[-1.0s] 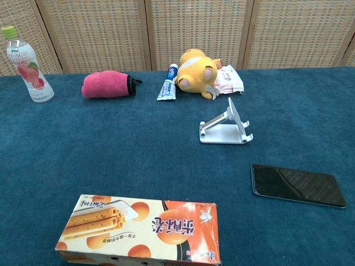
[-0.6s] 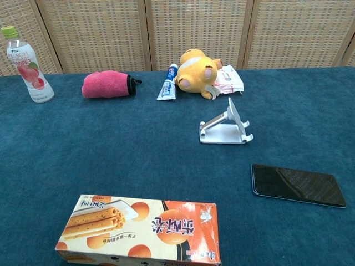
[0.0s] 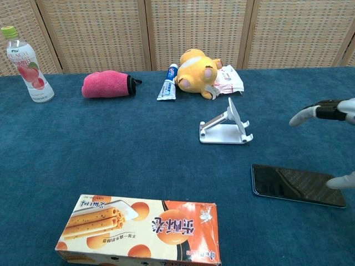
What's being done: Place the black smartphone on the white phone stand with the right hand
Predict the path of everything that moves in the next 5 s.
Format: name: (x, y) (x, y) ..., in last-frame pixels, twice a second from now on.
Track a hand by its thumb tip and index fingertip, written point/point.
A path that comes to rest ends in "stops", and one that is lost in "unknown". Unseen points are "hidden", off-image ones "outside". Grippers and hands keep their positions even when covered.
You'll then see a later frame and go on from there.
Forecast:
black smartphone: (297, 186) (297, 186) (297, 186) (297, 186) (296, 184) (293, 180) (281, 119) (265, 68) (229, 79) (226, 78) (225, 82)
right robot hand: (327, 184)/(291, 124) (273, 194)/(248, 145) (274, 201)/(254, 154) (276, 202)/(258, 159) (274, 200)/(256, 158) (271, 196)/(255, 156) (263, 129)/(250, 85) (251, 65)/(242, 32) (216, 73)/(210, 47) (214, 71)/(210, 46) (214, 74)/(211, 50)

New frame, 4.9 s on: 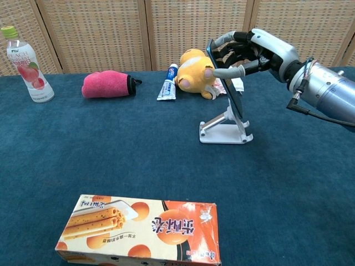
black smartphone: (225, 80) (225, 88) (227, 95) (230, 103) (232, 105) (230, 104) (229, 105) (229, 108) (232, 110) stops
right robot hand: (214, 73)/(211, 48) (214, 81)/(211, 55) (214, 88)/(213, 63) (218, 98)/(217, 71) (220, 102)/(218, 74) (217, 102)/(216, 73) (215, 102)/(215, 74) (215, 108)/(215, 77) (215, 117)/(216, 78) (220, 118)/(216, 72) (232, 114)/(226, 63)

